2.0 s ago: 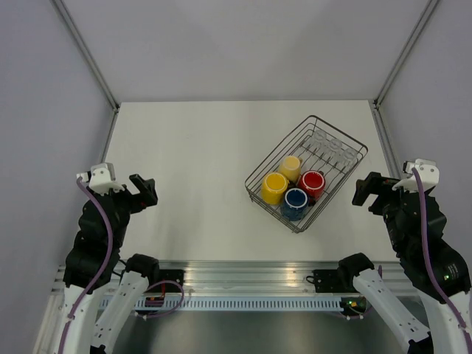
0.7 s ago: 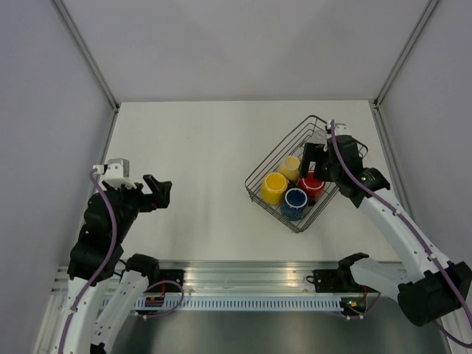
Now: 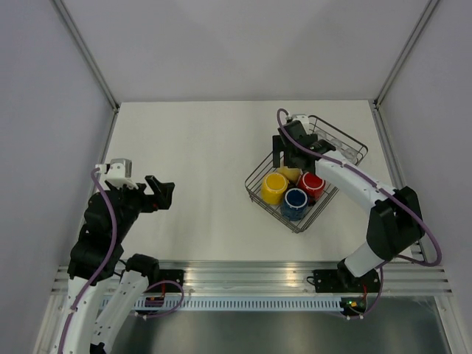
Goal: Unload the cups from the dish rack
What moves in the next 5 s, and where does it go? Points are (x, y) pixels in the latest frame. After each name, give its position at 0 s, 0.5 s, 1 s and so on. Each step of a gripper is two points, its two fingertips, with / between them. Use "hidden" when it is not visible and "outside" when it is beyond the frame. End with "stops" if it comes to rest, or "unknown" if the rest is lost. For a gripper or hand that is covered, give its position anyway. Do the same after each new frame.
pale yellow mug: (290, 168) (290, 168) (290, 168) (290, 168) (290, 164) (289, 156) (273, 156) (256, 156) (250, 159) (249, 163) (246, 166)
robot's left gripper: (147, 183)/(173, 182) (148, 182)/(173, 182) (148, 182)/(174, 182) (148, 182)/(174, 182) (149, 182)/(174, 181) (153, 182)/(179, 181) (204, 176)/(215, 176) (232, 168)/(232, 174) (244, 167)/(242, 172) stops
robot's right gripper: (281, 161)/(306, 160) (279, 166)/(302, 165) (280, 165)/(301, 165) (282, 162)/(303, 161) (282, 157)/(305, 156) (282, 147)/(305, 146) (270, 148)/(290, 145) (256, 148)/(268, 146) (252, 152)/(259, 150) (251, 159)/(257, 154) (257, 161)/(267, 156)

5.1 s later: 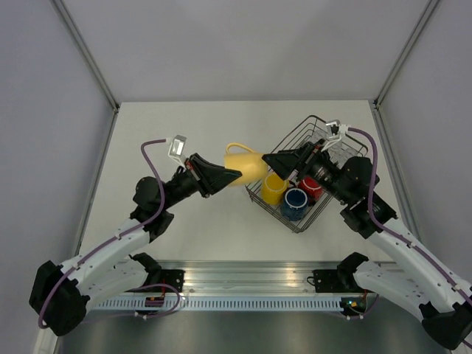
pale yellow mug: (246, 167) (204, 150) (178, 148) (175, 154) stops
robot's left gripper: (241, 170)/(241, 170) (212, 149)/(212, 149) (190, 148)/(190, 148) (186, 149)/(186, 149) (186, 152)/(187, 152) (178, 148)/(200, 144) (170, 146)/(195, 144) (164, 171)/(188, 171) (159, 181)/(184, 179) stops
robot's right gripper: (265, 155)/(279, 152) (300, 155)/(325, 152) (303, 172)/(329, 168) (298, 179)/(325, 173) (297, 180)/(323, 174) (291, 179)/(317, 174) (276, 181)/(301, 176) (266, 180)/(289, 172) (264, 187)/(287, 177) stops

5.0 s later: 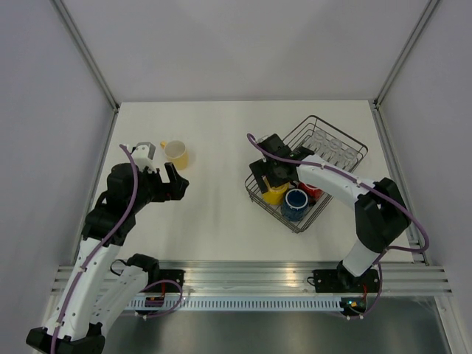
bright yellow mug with black handle: (275, 188) (274, 179) (271, 170) (262, 167) (248, 172) (246, 172) (243, 173) (217, 144) (211, 147) (212, 146) (213, 152)
robot's left gripper: (163, 182)/(187, 181) (163, 182)/(187, 182) (188, 179)/(207, 182) (232, 179)/(238, 189) (248, 175)/(247, 181) (244, 182)/(244, 182) (241, 183)/(241, 183) (225, 149)/(225, 149) (220, 163)/(220, 163) (216, 155)/(216, 155) (218, 161)/(218, 161)
robot's right gripper: (264, 189)/(285, 179) (263, 178)/(286, 168) (264, 169)/(288, 160) (256, 163)/(277, 156) (246, 171)/(262, 163) (247, 170)/(259, 160) (258, 159)/(275, 151) (282, 153)/(305, 148) (289, 162)/(312, 155) (292, 167)/(315, 159) (294, 171)/(317, 162)

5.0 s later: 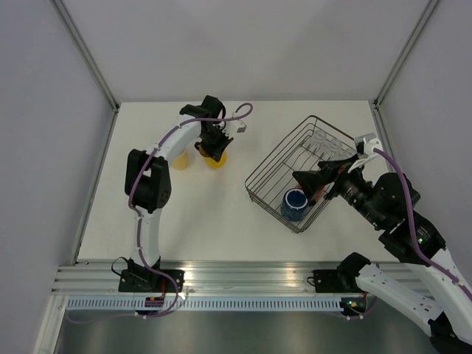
red mug with black handle: (311, 185) (311, 185) (311, 185) (311, 185) (311, 185) (311, 185) (311, 185) (311, 185) (312, 183) (310, 173) (288, 169)
robot's left gripper: (219, 161)/(219, 161) (217, 159)/(219, 160) (214, 146)/(227, 161) (194, 114)/(218, 122) (172, 145)/(200, 144) (167, 164)/(194, 165) (169, 180)/(195, 183) (171, 180)/(197, 182) (172, 179)/(198, 181) (176, 175)/(201, 179) (213, 181)/(227, 186)
robot's right gripper: (294, 171)/(317, 162) (291, 176)/(315, 167) (295, 173)/(322, 169) (301, 172)/(330, 174) (307, 165)/(333, 172) (305, 172)/(330, 181) (302, 176)/(326, 184) (303, 176)/(327, 184) (305, 176)/(329, 183) (306, 161)/(331, 169) (282, 158)/(305, 161)

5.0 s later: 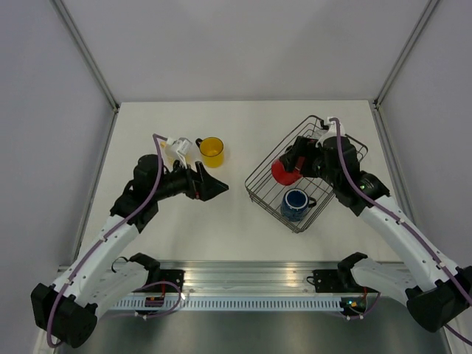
red mug with black handle: (289, 169) (265, 168) (257, 168) (253, 169) (247, 168) (220, 164) (191, 171) (176, 181) (174, 185) stops
robot's left gripper: (213, 181)/(228, 186) (231, 182)/(235, 189) (247, 174)/(245, 182) (250, 174)/(250, 174) (246, 178)/(246, 178) (222, 162)/(222, 162) (197, 168)/(197, 168) (186, 180)/(186, 180) (186, 182)/(186, 182) (186, 184)/(187, 184) (179, 177)/(198, 176)
robot's right gripper: (282, 158)/(305, 161) (262, 159)/(276, 163) (257, 157)/(264, 161) (255, 162)/(261, 164) (267, 159)/(279, 161) (289, 155)/(309, 160) (296, 163)/(319, 166) (295, 171)/(321, 171) (295, 174)/(321, 174) (295, 176)/(320, 174) (293, 182)/(320, 180)

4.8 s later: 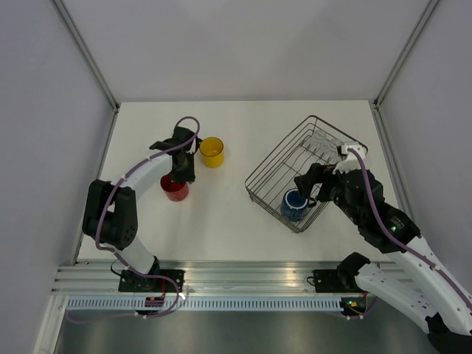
dark blue mug: (295, 204) (295, 204) (295, 204) (295, 204) (295, 204) (296, 207) (296, 207) (294, 195) (293, 187) (286, 181) (260, 177)
robot's left gripper: (182, 183)/(190, 182) (174, 164)/(199, 161) (169, 177)/(194, 177) (171, 189)/(195, 191) (173, 190)/(196, 192) (174, 189)/(198, 191) (175, 189)/(198, 192) (175, 190)/(198, 192) (177, 191)/(200, 193) (198, 192)/(215, 196) (230, 191)/(236, 206)
robot's right gripper: (295, 178)/(321, 176) (291, 190)/(318, 187) (288, 193)/(314, 191) (284, 199)/(309, 193) (282, 202)/(307, 195) (282, 206)/(306, 198) (282, 206)/(306, 198) (282, 194)/(306, 187) (280, 184)/(305, 177) (273, 178)/(299, 172) (246, 172)/(265, 167)

